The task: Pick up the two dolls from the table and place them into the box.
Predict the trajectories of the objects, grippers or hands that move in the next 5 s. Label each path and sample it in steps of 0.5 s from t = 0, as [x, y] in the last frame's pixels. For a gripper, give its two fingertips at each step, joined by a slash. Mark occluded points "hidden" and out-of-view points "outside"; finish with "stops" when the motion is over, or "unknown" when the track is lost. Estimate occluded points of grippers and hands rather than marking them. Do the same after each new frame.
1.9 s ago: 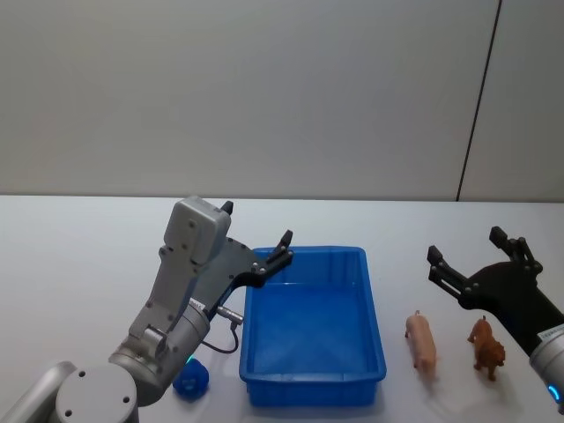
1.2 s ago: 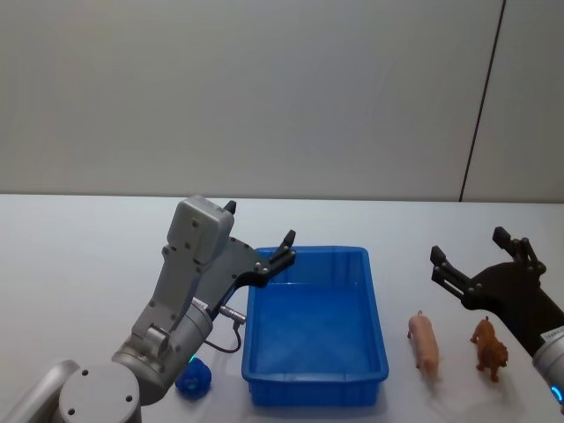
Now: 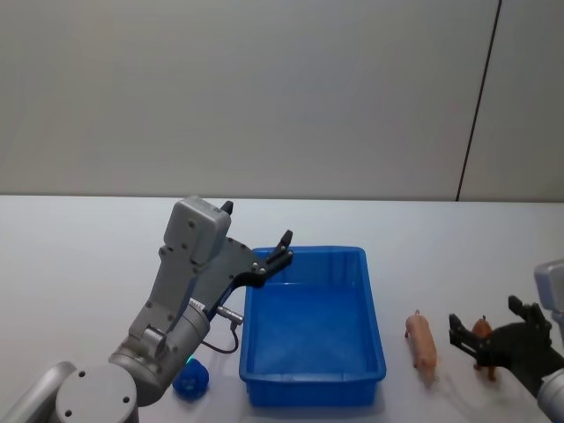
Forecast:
brown toy lion: [487, 349] [487, 349] [487, 349] [491, 346] [486, 317] [445, 276] [381, 291] [343, 325] [343, 350] stops
robot's right gripper: [451, 323]/[506, 304] [460, 337]/[515, 320] [467, 350]/[517, 335] [476, 353]/[503, 346] [471, 326]/[495, 319] [429, 288]/[452, 278] [356, 288]/[376, 275] [316, 318]/[347, 295] [320, 321]/[365, 290] [361, 323]/[409, 296] [382, 341]/[430, 318]

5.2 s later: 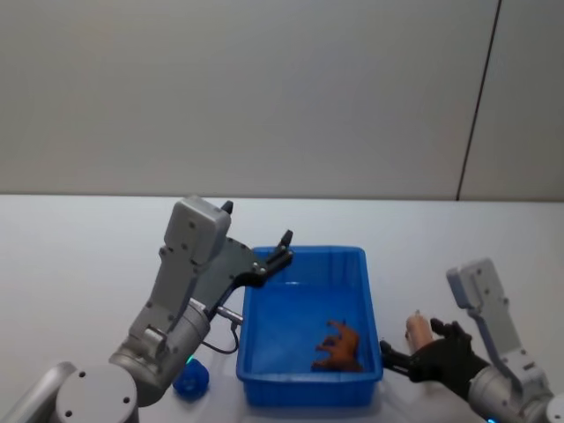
pink toy pig: [422, 345] [420, 343] [418, 342] [397, 324] [370, 301] [336, 292] [295, 314] [285, 301] stops
robot's left gripper: [228, 204]/[284, 232] [228, 204]/[284, 232] [228, 204]/[284, 232] [228, 204]/[284, 232] [228, 204]/[284, 232] [228, 204]/[284, 232] [228, 204]/[284, 232] [228, 204]/[284, 232] [228, 205]/[284, 232] [195, 218]/[252, 246] [151, 268]/[208, 295]
robot's right gripper: [383, 350]/[429, 327] [380, 359]/[426, 338] [394, 353]/[432, 338] [410, 334]/[426, 327] [383, 296]/[399, 288] [330, 286]/[351, 272] [305, 300]/[347, 273] [343, 297]/[389, 269] [381, 299]/[428, 271] [393, 300]/[440, 272] [396, 300]/[444, 273]

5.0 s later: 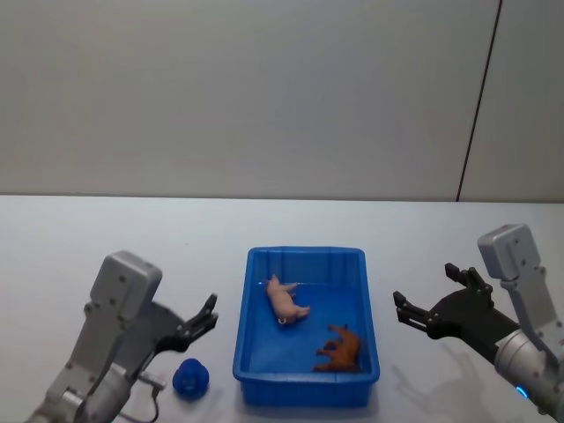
round blue toy figure: [191, 379] [191, 379] [191, 379] [191, 379] [191, 379] [194, 381] [196, 382] [190, 347] [200, 294] [249, 268] [309, 327]
robot's left gripper: [151, 268]/[208, 295] [145, 312]/[200, 338] [160, 334]/[211, 360] [170, 346]/[218, 373] [171, 361]/[217, 387] [179, 373]/[204, 387] [185, 377]/[200, 386] [180, 346]/[192, 353] [191, 290]/[199, 295] [234, 264]/[247, 272] [250, 236]/[286, 263]

